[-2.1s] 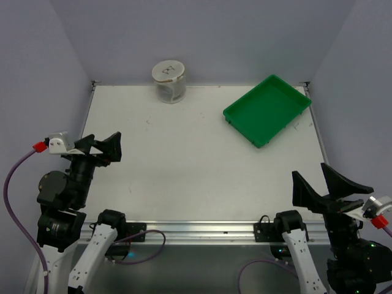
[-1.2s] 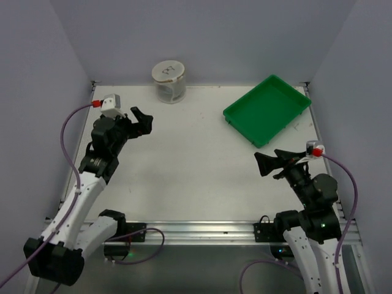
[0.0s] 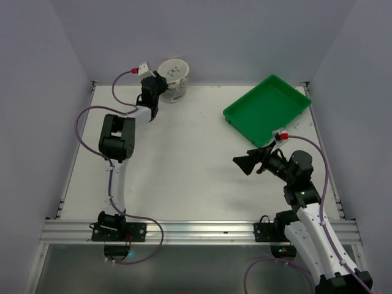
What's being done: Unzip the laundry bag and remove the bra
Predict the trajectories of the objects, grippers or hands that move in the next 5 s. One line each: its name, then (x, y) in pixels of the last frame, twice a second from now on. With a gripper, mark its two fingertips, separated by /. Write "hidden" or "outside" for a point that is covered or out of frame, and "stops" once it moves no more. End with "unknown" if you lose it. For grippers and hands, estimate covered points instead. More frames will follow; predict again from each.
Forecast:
white mesh laundry bag: (173, 80) (180, 91) (193, 122) (194, 156) (194, 156) (194, 156) (194, 157) (186, 163) stops
robot's left gripper: (160, 80)/(164, 79) (166, 82)/(166, 82) (186, 108)/(186, 108) (176, 138)/(187, 140) (166, 148)/(182, 150) (171, 142)/(186, 144) (183, 153)/(183, 153) (177, 161)/(177, 161) (171, 162)/(171, 162) stops
robot's right gripper: (234, 158)/(246, 151) (234, 162)/(246, 153) (235, 166)/(247, 155) (235, 170)/(246, 160) (226, 171)/(240, 166) (214, 178)/(230, 173) (202, 181)/(218, 174) (182, 180)/(202, 175) (188, 180)/(197, 179) (179, 180)/(187, 178) (179, 183)/(185, 182)

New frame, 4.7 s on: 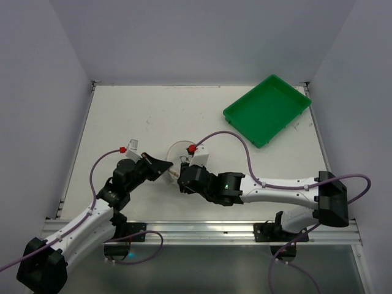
white mesh laundry bag: (185, 164) (185, 164) (185, 163) (186, 161) (192, 160) (194, 162) (192, 163) (192, 160) (191, 159) (190, 161) (193, 157)
robot's left gripper: (171, 163)/(171, 163) (172, 163)/(172, 163) (172, 163)/(172, 163) (173, 161)/(173, 161) (180, 148)/(180, 148) (163, 148)/(177, 145) (175, 164)/(179, 163) (179, 152)/(179, 152) (160, 148)/(177, 146) (165, 159)/(175, 157) (178, 154)/(178, 154)
robot's right gripper: (178, 180)/(185, 179) (180, 184)/(185, 183) (181, 181)/(185, 181) (194, 180)/(194, 180) (193, 180)/(193, 180) (178, 178)/(178, 178) (178, 177)/(179, 177) (190, 179)/(190, 179) (181, 177)/(181, 177) (172, 172)/(173, 172) (186, 175)/(186, 175)

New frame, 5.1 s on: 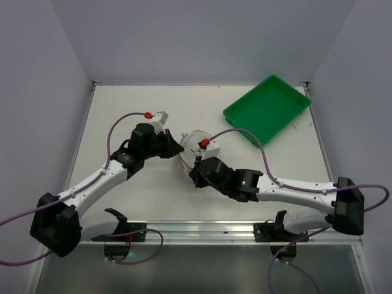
white mesh laundry bag: (194, 155) (197, 156) (191, 157) (191, 158) (193, 156) (189, 156) (187, 157) (192, 157) (193, 155) (187, 160) (189, 160)
robot's left gripper: (182, 148)/(182, 148) (169, 135)/(185, 136) (165, 149)/(180, 148) (174, 156)/(174, 156) (176, 148)/(176, 148) (159, 135)/(176, 135) (161, 151)/(174, 150) (174, 152)/(174, 152) (176, 139)/(179, 140) (157, 141)/(176, 141) (168, 155)/(169, 155)
robot's right gripper: (190, 174)/(190, 174) (186, 172)/(186, 172) (175, 167)/(176, 167) (180, 171)/(180, 171) (191, 175)/(191, 175) (178, 172)/(178, 172) (173, 168)/(173, 168) (184, 172)/(184, 172) (187, 175)/(188, 175) (169, 165)/(170, 165) (173, 168)/(174, 168)

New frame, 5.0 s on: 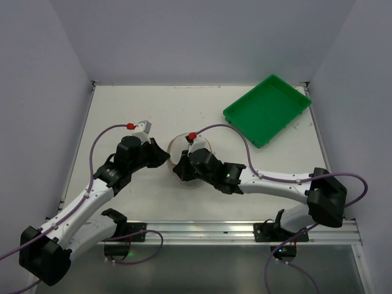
robot's left gripper: (168, 155)/(169, 155) (174, 148)/(174, 148) (164, 135)/(181, 137) (168, 155)/(179, 154) (177, 155)/(177, 155) (179, 161)/(179, 161) (182, 185)/(185, 184) (175, 177)/(190, 173) (160, 161)/(179, 160) (161, 140)/(179, 141) (169, 143)/(185, 146)
robot's right gripper: (174, 169)/(174, 169) (187, 173)/(187, 173) (181, 170)/(181, 170) (178, 170)/(178, 170) (188, 174)/(188, 174) (206, 171)/(206, 171) (212, 162)/(213, 162) (210, 152)/(227, 148) (208, 147)/(227, 142) (206, 154)/(224, 147) (210, 158)/(228, 152)

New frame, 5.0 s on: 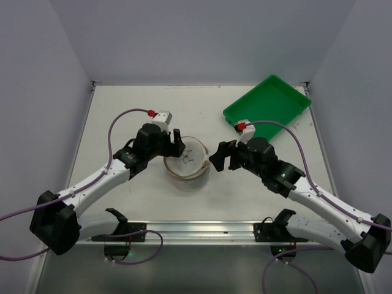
white mesh laundry bag: (187, 164) (191, 166) (197, 168) (197, 164) (200, 162) (210, 164) (214, 166) (219, 172) (222, 176) stops
black bra: hidden hidden hidden hidden (199, 166) (207, 163) (213, 161) stops
robot's left gripper: (168, 143)/(184, 145) (176, 147)/(187, 149) (185, 149)/(186, 149) (187, 143)/(187, 143) (190, 129)/(190, 129) (215, 138)/(217, 139) (239, 152)/(246, 154) (256, 169)/(266, 174) (228, 142)/(245, 147) (188, 140)/(203, 143) (189, 147)/(199, 150)
robot's right gripper: (210, 158)/(228, 151) (213, 160)/(231, 153) (215, 160)/(232, 154) (218, 159)/(235, 153) (226, 158)/(244, 153) (234, 159)/(251, 156) (250, 159)/(267, 157) (264, 158)/(280, 159) (255, 159)/(273, 158) (215, 161)/(232, 156) (207, 159)/(222, 154)

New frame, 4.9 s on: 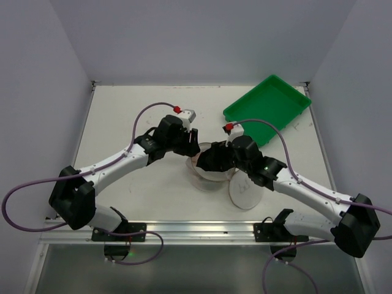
white mesh laundry bag: (222, 176) (222, 176) (222, 176) (221, 177) (215, 179) (210, 179) (210, 177) stops
black bra: (214, 160) (214, 160) (214, 160) (213, 161) (207, 161) (202, 161) (201, 157) (203, 143) (232, 115) (270, 95) (274, 92)
robot's left gripper: (189, 147)/(199, 150) (193, 149)/(198, 151) (195, 150)/(197, 150) (196, 150)/(197, 150) (197, 150)/(197, 151) (196, 152)/(196, 152) (191, 149)/(191, 149) (186, 151)/(186, 151) (182, 151)/(182, 151) stops
robot's right gripper: (207, 159)/(222, 154) (209, 157)/(225, 153) (211, 160)/(227, 155) (210, 165)/(226, 160) (209, 167)/(220, 163) (209, 164)/(209, 164) (209, 154)/(209, 154) (217, 147)/(217, 146) (250, 111)/(251, 111) (285, 97)/(285, 98) (284, 94)/(284, 94)

